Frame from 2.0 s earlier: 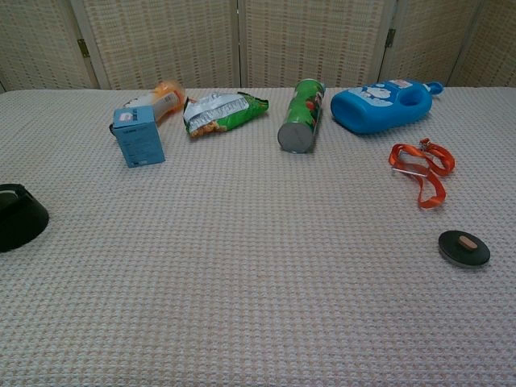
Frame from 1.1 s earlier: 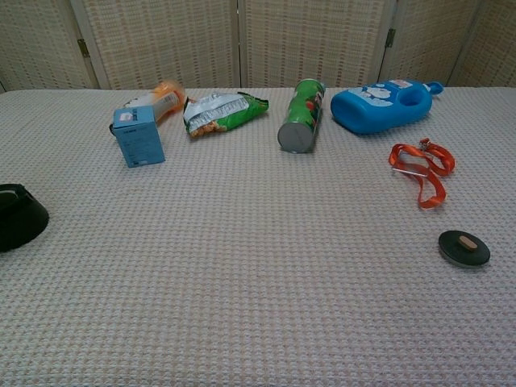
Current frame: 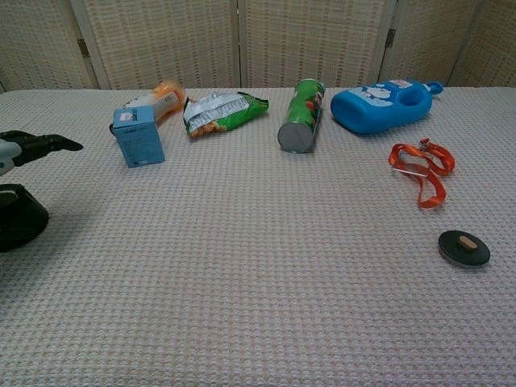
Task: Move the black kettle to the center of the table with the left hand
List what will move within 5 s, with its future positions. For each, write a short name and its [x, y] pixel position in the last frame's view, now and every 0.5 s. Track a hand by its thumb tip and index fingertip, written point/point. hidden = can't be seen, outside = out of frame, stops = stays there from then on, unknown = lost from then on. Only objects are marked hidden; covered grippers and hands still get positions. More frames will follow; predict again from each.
black kettle: [10, 212] [4, 207] [3, 206] [23, 189] [110, 184] [202, 194] [217, 196] stops
left robot hand: [18, 233]/[82, 148] [0, 222]/[19, 156] outside [2, 132]/[0, 143] [78, 135]/[69, 144] [188, 145]/[178, 153] [210, 152]/[198, 160] [206, 162]/[241, 106] [203, 163]/[243, 93] [178, 158]/[215, 85] [83, 133]/[112, 58]

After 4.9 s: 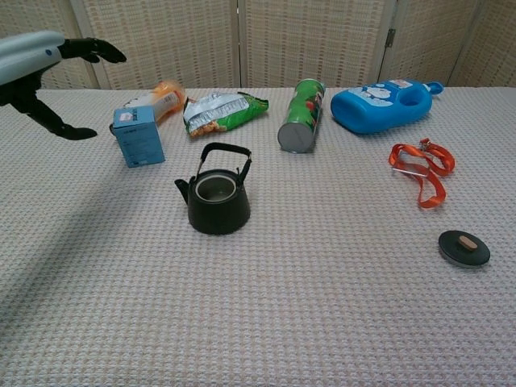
black lid with wooden knob: [464, 248] [464, 248] [464, 248] [464, 248] [464, 248] [465, 249] [469, 251] [470, 251] [451, 224] [347, 180] [255, 167]
left robot hand: [97, 134]/[126, 60] [30, 131]/[59, 53] [9, 144]/[41, 69] [3, 148]/[35, 74] [0, 151]/[30, 75] [0, 154]/[27, 77] [0, 157]/[21, 81] [0, 160]/[19, 84] [0, 158]/[18, 81] [0, 153]/[15, 76] [0, 150]/[10, 72]
right robot hand: outside [514, 198]/[486, 131] [503, 251]/[455, 190] [486, 268]/[443, 220] [473, 269]/[437, 229] [471, 267]/[440, 231] [466, 270]/[442, 236] [462, 268]/[442, 235] [442, 240]/[424, 208] [340, 197]/[322, 167] [249, 184]/[234, 158]

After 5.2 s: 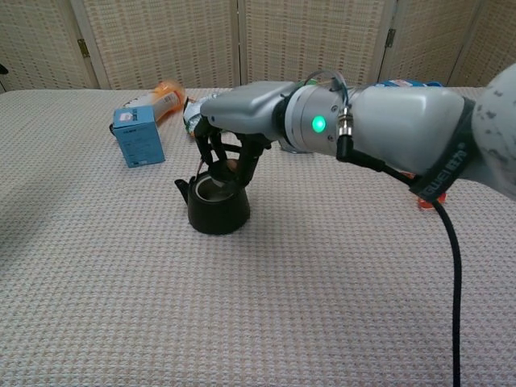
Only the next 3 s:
black lid with wooden knob: [227, 171] [216, 180] [215, 182] stops
right robot hand: [221, 189]/[208, 163] [209, 193]/[196, 165] [211, 192]/[183, 151] [218, 196]/[189, 154] [233, 197]/[207, 158] [265, 154]/[237, 110] outside

